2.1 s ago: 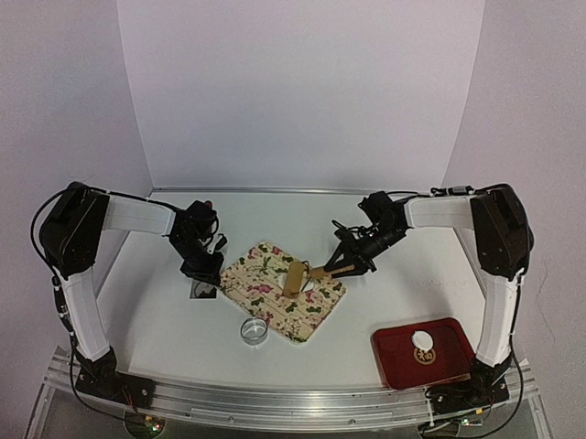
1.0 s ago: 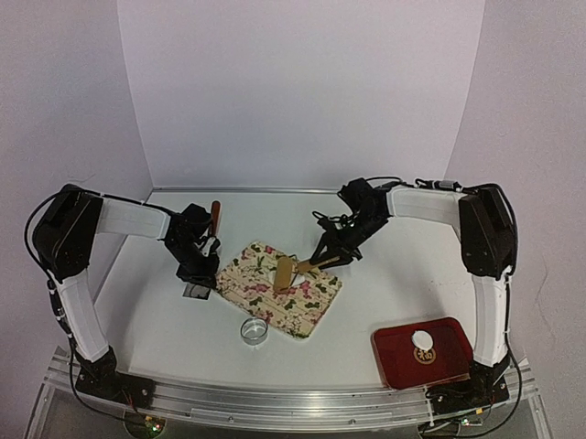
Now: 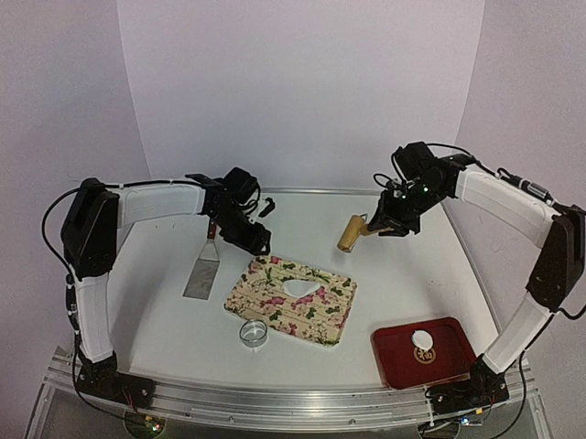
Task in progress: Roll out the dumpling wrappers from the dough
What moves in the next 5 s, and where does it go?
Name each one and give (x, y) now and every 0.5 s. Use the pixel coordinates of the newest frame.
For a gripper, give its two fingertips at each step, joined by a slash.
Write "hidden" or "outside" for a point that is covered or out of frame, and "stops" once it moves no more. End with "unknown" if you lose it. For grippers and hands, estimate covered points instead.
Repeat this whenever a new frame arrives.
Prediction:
floral board: (292, 298) (292, 298) (292, 298) (295, 292) (299, 285) (300, 285) (298, 291) (297, 297) (296, 301) stops
white dough piece: (300, 288) (300, 288) (300, 288) (298, 282) (295, 274) (293, 273) (292, 279) (291, 284) (290, 288) stops
wooden dough roller: (363, 231) (375, 225) (375, 228) (361, 240) (344, 255) (333, 264) (325, 267) (318, 270) (308, 276) (300, 277) (301, 278)
metal ring cutter: (254, 333) (254, 333) (254, 333) (254, 335) (254, 337) (248, 342) (235, 349) (222, 357) (216, 360) stops
left gripper: (260, 256)/(268, 253) (271, 263)/(285, 261) (271, 271)/(287, 268) (267, 278)/(276, 276) (259, 290)/(265, 288) (257, 293)/(261, 291) (262, 287)/(266, 285) (266, 281)/(270, 279) stops
right gripper: (368, 227)/(379, 234) (381, 221)/(391, 231) (380, 225)/(390, 235) (369, 236)/(378, 246) (356, 250)/(365, 259) (346, 257)/(355, 266) (338, 259)/(348, 268) (331, 261)/(340, 269) (319, 266)/(328, 274) (310, 269)/(320, 277) (311, 271)/(321, 279)

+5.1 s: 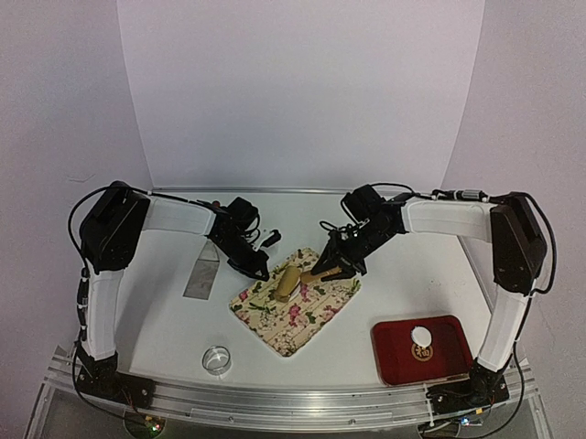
white dough piece: (288, 289) (288, 289) (287, 289) (285, 288) (282, 285) stops
wooden dough roller: (301, 279) (297, 281) (295, 282) (309, 284) (310, 283) (315, 278) (303, 265) (297, 264) (299, 267) (303, 270) (311, 274)
right gripper: (311, 272)/(321, 280) (309, 274)/(319, 282) (308, 276)/(317, 284) (321, 277)/(330, 285) (322, 276)/(331, 284) (323, 271)/(334, 278) (310, 257)/(320, 266) (305, 257)/(315, 265) (308, 261)/(317, 269) (313, 265)/(322, 273) (324, 269)/(332, 278)

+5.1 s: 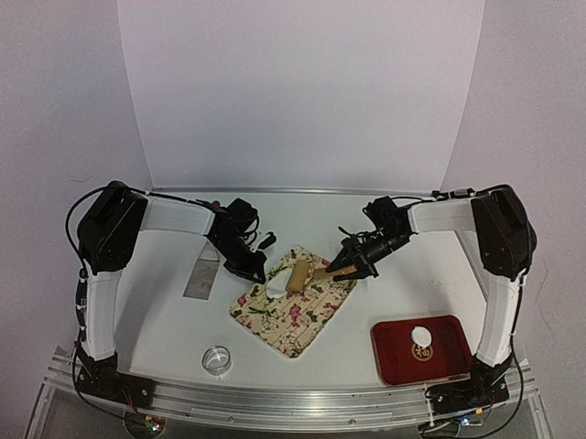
floral board: (293, 302) (295, 305) (299, 312) (301, 319) (303, 321) (304, 322) stops
white dough piece: (279, 284) (283, 286) (289, 290) (293, 298) (294, 300) stops
wooden dough roller: (312, 274) (318, 274) (328, 276) (317, 283) (310, 290) (309, 293) (312, 294) stops
left gripper: (263, 284)/(266, 283) (266, 285)/(269, 284) (272, 288)/(276, 286) (278, 293)/(280, 291) (279, 294)/(281, 292) (280, 295)/(283, 293) (282, 295)/(285, 293) (284, 295)/(287, 293) (285, 294)/(288, 293) (284, 294)/(288, 292) (283, 288)/(287, 286)
right gripper: (326, 270)/(334, 279) (332, 267)/(340, 276) (341, 266)/(350, 274) (331, 272)/(341, 280) (325, 279)/(334, 287) (324, 283)/(333, 290) (326, 284)/(336, 291) stops

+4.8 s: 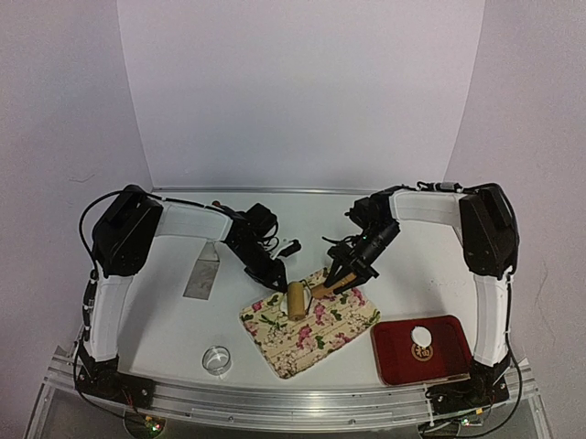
white dough piece: (298, 302) (299, 303) (300, 302) (299, 303) (297, 304) (293, 305) (290, 304) (289, 303) (293, 301) (302, 297) (309, 295)
wooden dough roller: (310, 294) (322, 292) (305, 286) (301, 292) (299, 297) (303, 300) (301, 300) (299, 301) (305, 299) (317, 296) (326, 293)
left gripper: (284, 293)/(287, 291) (282, 284)/(285, 281) (264, 306)/(268, 305) (257, 311)/(261, 308) (255, 313)/(258, 310) (254, 314)/(257, 312) (253, 315)/(257, 312) (253, 316)/(256, 313) (254, 315)/(258, 312) (257, 312)/(260, 310) (258, 311)/(261, 308)
right gripper: (324, 285)/(334, 293) (332, 284)/(343, 290) (316, 276)/(326, 285) (311, 284)/(322, 292) (312, 289)/(322, 298) (317, 291)/(327, 301) (316, 293)/(325, 301) (315, 293)/(324, 301) (322, 291)/(330, 300) (336, 288)/(343, 297) (344, 286)/(351, 296)

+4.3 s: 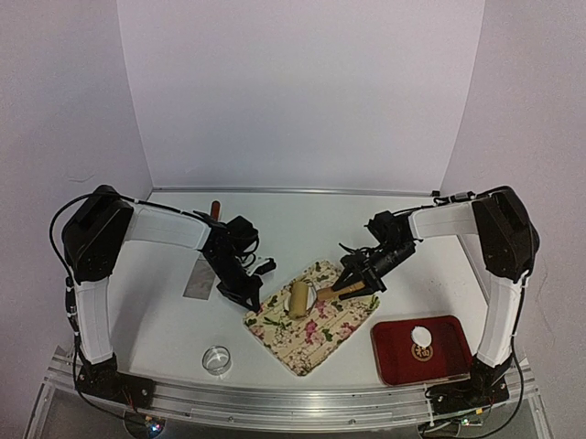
white dough piece: (299, 298) (306, 296) (313, 293) (320, 291) (326, 287) (332, 284) (332, 283) (329, 285) (329, 292) (329, 298) (328, 300)
wooden dough roller: (314, 296) (322, 294) (331, 292) (338, 290) (347, 285) (355, 282) (366, 284) (369, 285) (363, 285) (357, 285) (340, 286)
right gripper: (332, 289)/(340, 298) (341, 287)/(348, 296) (349, 285)/(356, 295) (357, 282)/(364, 293) (366, 278)/(373, 289) (373, 276)/(380, 286) (384, 276)/(391, 286) (386, 276)/(394, 285) (378, 274)/(387, 282) (371, 272)/(380, 279) (355, 273)/(364, 281)

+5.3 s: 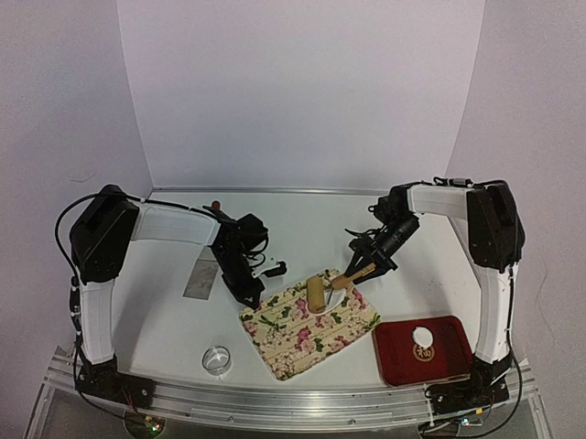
white dough piece: (327, 301) (327, 305) (328, 309) (331, 314) (330, 325) (325, 333) (321, 335) (320, 335) (318, 336) (317, 334) (317, 315)
wooden dough roller: (331, 287) (334, 290) (341, 294) (354, 297) (341, 311) (327, 319) (322, 322) (317, 324) (311, 326) (307, 325) (324, 276)
right gripper: (345, 274)/(354, 282) (348, 279)/(358, 286) (356, 283)/(365, 290) (370, 287)/(379, 294) (358, 299)/(366, 307) (345, 307)/(354, 314) (337, 309)/(346, 316) (327, 313)/(338, 316) (316, 316)/(329, 316) (309, 318)/(324, 316) (327, 270)/(340, 273)

